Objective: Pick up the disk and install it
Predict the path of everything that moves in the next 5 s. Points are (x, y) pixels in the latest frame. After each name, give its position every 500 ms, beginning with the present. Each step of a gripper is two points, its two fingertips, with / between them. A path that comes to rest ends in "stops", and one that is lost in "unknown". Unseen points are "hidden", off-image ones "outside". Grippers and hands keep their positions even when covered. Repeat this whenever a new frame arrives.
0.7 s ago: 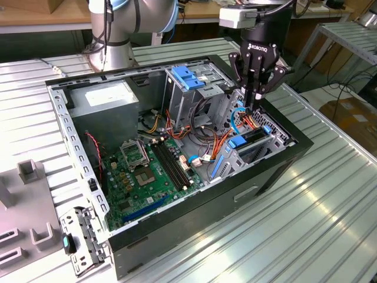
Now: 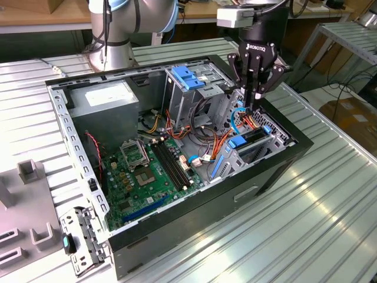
gripper: (250, 106)/(256, 109) (249, 108)/(255, 111) (250, 110)/(253, 111) (251, 111)/(253, 112) (252, 114)/(254, 115) (251, 116)/(253, 117) (249, 116)/(251, 117) (246, 114)/(248, 116) (241, 110)/(243, 112) (245, 115)/(247, 117) (247, 117)/(249, 119)

